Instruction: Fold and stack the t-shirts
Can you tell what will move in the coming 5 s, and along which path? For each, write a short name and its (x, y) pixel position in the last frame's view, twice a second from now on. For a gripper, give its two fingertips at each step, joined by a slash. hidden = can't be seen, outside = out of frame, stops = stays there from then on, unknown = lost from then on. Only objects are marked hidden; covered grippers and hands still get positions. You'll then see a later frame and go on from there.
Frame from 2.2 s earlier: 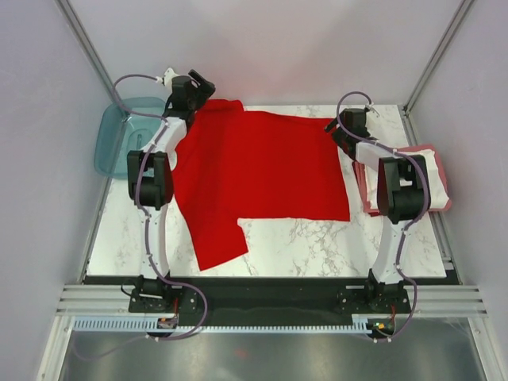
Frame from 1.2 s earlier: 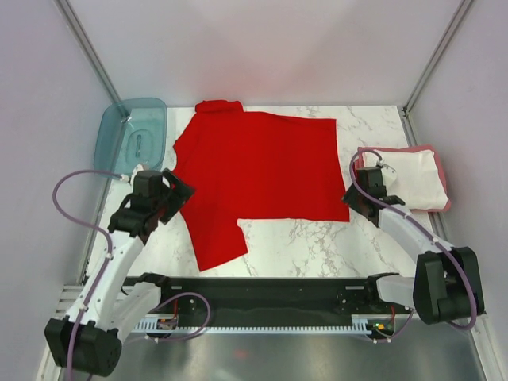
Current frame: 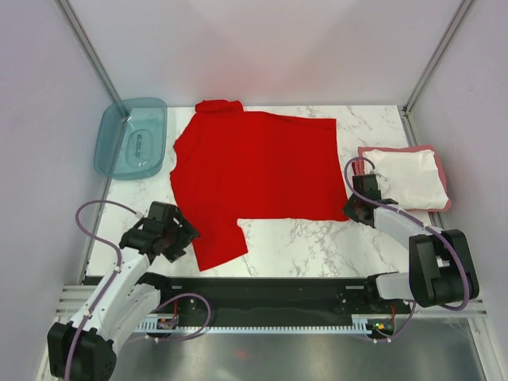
red t-shirt: (251, 172) (251, 172) (251, 172) (251, 172) (252, 170) (254, 167) (256, 160) (256, 154) (255, 151) stops
robot's left gripper: (184, 251)/(199, 235) (189, 258)/(206, 244) (191, 264)/(206, 252) (195, 265)/(208, 256) (205, 259)/(205, 259) (213, 225)/(213, 225) (201, 183)/(201, 183) (202, 149)/(202, 149) (201, 132)/(201, 132) (199, 126)/(199, 126) (199, 120)/(199, 120)
robot's right gripper: (345, 212)/(347, 213) (346, 212)/(346, 213) (346, 212)/(346, 212) (346, 212)/(346, 212) (346, 212)/(346, 212) (347, 211)/(347, 211) (346, 189)/(346, 189) (342, 181)/(342, 181) (343, 169)/(343, 169) (342, 161)/(342, 161) (342, 157)/(342, 157)

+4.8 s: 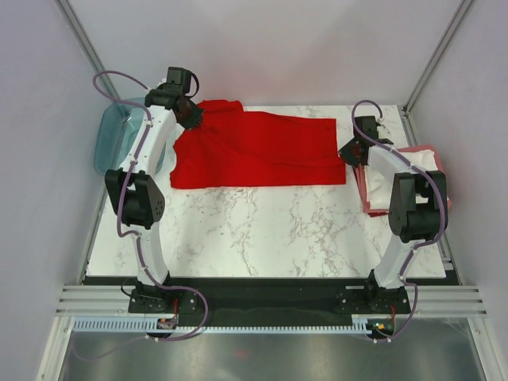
robot's left gripper: (199, 124)/(199, 124) (202, 117)/(202, 117) (196, 131)/(211, 113) (188, 179)/(202, 163) (190, 190)/(202, 175) (183, 191)/(192, 177) (177, 192)/(185, 180) (177, 187)/(177, 187) (172, 186)/(172, 186) (169, 203)/(173, 195) (173, 204)/(179, 194)
robot's right gripper: (344, 158)/(344, 158) (339, 154)/(339, 154) (336, 153)/(345, 164) (342, 177)/(350, 185) (334, 178)/(341, 185) (340, 180)/(340, 180) (340, 180)/(340, 180) (340, 181)/(340, 181) (343, 181)/(343, 181) (345, 188)/(345, 188) (345, 188)/(345, 188)

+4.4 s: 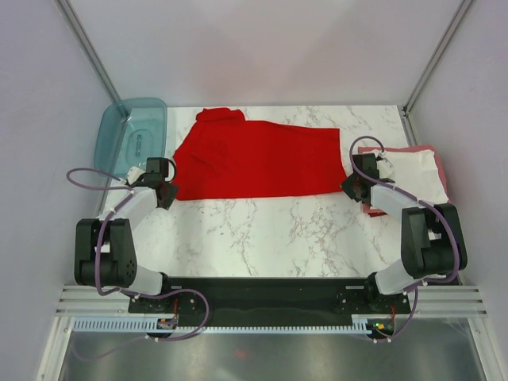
red t-shirt: (256, 158) (256, 158) (256, 158) (255, 157) (249, 155) (253, 163) (261, 175) (267, 184) (251, 156) (236, 84) (257, 140)
robot's left gripper: (168, 201)/(172, 194) (173, 204)/(178, 194) (174, 200)/(178, 193) (173, 194)/(173, 194) (169, 168)/(169, 168) (155, 172)/(155, 172) (131, 162)/(131, 162) (117, 142)/(117, 142) (146, 71)/(146, 71) (140, 40)/(140, 40) (171, 138)/(171, 138)
robot's right gripper: (345, 188)/(345, 188) (345, 188)/(345, 188) (345, 188)/(345, 188) (345, 189)/(345, 189) (349, 151)/(349, 151) (361, 162)/(361, 162) (390, 144)/(390, 144) (438, 126)/(438, 126) (368, 95)/(368, 95) (360, 71)/(360, 71) (343, 154)/(343, 154)

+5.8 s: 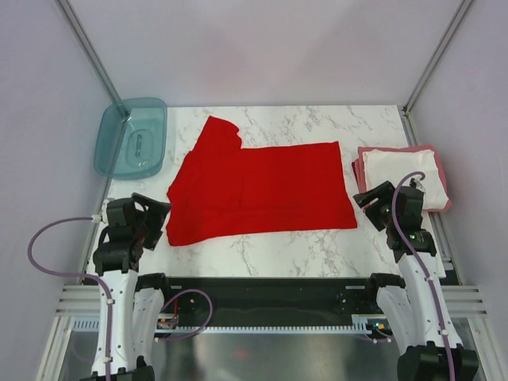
robot's left gripper: (160, 230)/(169, 205) (162, 193)/(178, 172) (199, 142)/(217, 128) (202, 124)/(221, 114) (196, 128)/(214, 117) (194, 132)/(209, 123) (200, 131)/(208, 127) (209, 130)/(209, 130) (206, 128)/(206, 128) (205, 117)/(205, 117) (206, 119)/(206, 119)
robot's right gripper: (355, 196)/(365, 210) (345, 178)/(357, 186) (329, 151)/(340, 156) (332, 142)/(343, 148) (337, 142)/(340, 144) (337, 142)/(337, 142) (336, 141)/(336, 141) (337, 141)/(337, 141) (336, 143)/(336, 143) (340, 145)/(340, 145) (337, 141)/(344, 146)

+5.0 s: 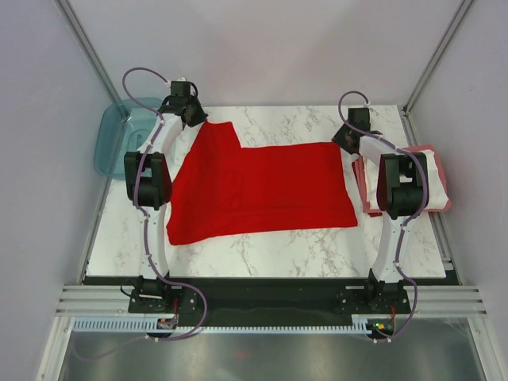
red t-shirt: (256, 187) (256, 187) (256, 187) (256, 188) (257, 191) (258, 197) (259, 203) stops
robot's left gripper: (206, 119)/(206, 119) (206, 118)/(206, 118) (206, 118)/(206, 118) (204, 122)/(204, 122) (198, 135)/(198, 135) (192, 157)/(192, 157) (190, 171)/(190, 171) (190, 181)/(190, 181) (180, 205)/(194, 199) (195, 200)/(208, 192) (195, 189)/(206, 180)
robot's right gripper: (336, 141)/(344, 146) (337, 142)/(337, 143) (339, 141)/(339, 141) (341, 143)/(341, 143) (345, 153)/(345, 153) (350, 162)/(350, 162) (352, 177)/(352, 177) (355, 182)/(355, 182) (353, 180)/(366, 189) (296, 182)/(307, 183) (257, 180)/(265, 180)

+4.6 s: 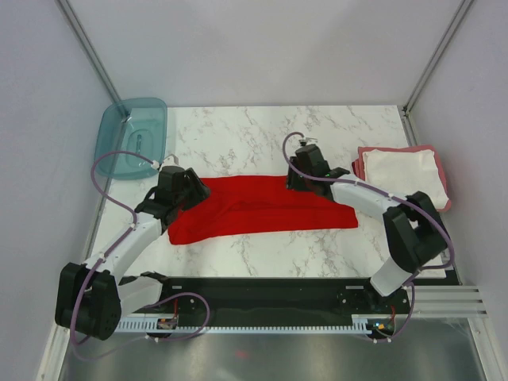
red t-shirt: (259, 206) (259, 206) (266, 199) (271, 194) stops
robot's left gripper: (196, 197)/(209, 190) (195, 190)/(206, 180) (188, 188)/(196, 178) (186, 185)/(194, 175) (189, 181)/(196, 172) (189, 182)/(197, 173) (189, 181)/(197, 172) (190, 182)/(197, 173) (194, 184)/(202, 175) (197, 187)/(206, 179) (200, 197)/(211, 190)
robot's right gripper: (286, 183)/(296, 184) (256, 182)/(263, 182) (269, 171)/(273, 172) (263, 167)/(272, 168) (224, 171)/(231, 169) (219, 178)/(226, 175) (221, 180)/(221, 180) (223, 181)/(223, 181) (236, 196)/(236, 196) (247, 211)/(247, 211) (244, 203)/(244, 203)

